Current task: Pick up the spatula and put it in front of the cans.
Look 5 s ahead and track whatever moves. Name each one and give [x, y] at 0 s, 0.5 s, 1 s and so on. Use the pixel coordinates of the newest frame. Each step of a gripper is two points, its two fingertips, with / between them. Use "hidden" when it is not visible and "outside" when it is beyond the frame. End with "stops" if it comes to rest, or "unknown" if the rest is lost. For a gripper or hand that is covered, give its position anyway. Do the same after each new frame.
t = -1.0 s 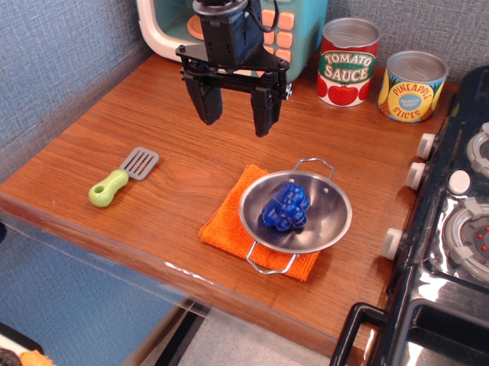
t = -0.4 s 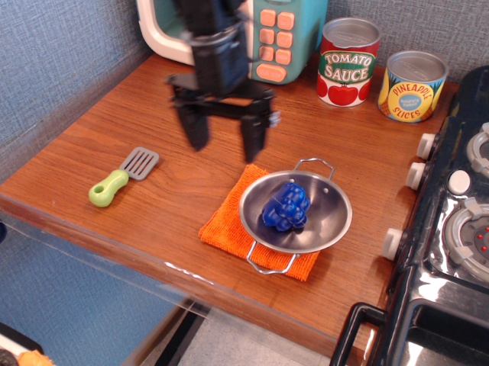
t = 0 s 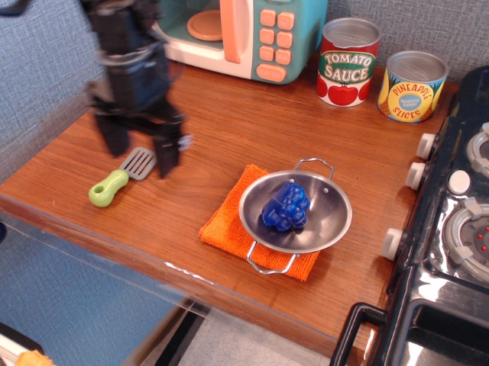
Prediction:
green-handled spatula: [125, 176] [125, 176] [125, 176] [124, 176] [121, 175] [200, 137] [290, 118] [316, 126] [319, 132] stops
black robot gripper: [117, 156]/[164, 176] [74, 177]/[123, 194] [80, 197]/[128, 212] [88, 197]/[120, 205] [91, 196]/[118, 202] [174, 154]/[201, 158] [270, 137]/[296, 141] [298, 146]/[323, 151] [294, 144]/[329, 150] [286, 133]/[338, 142] [268, 101]/[326, 106]

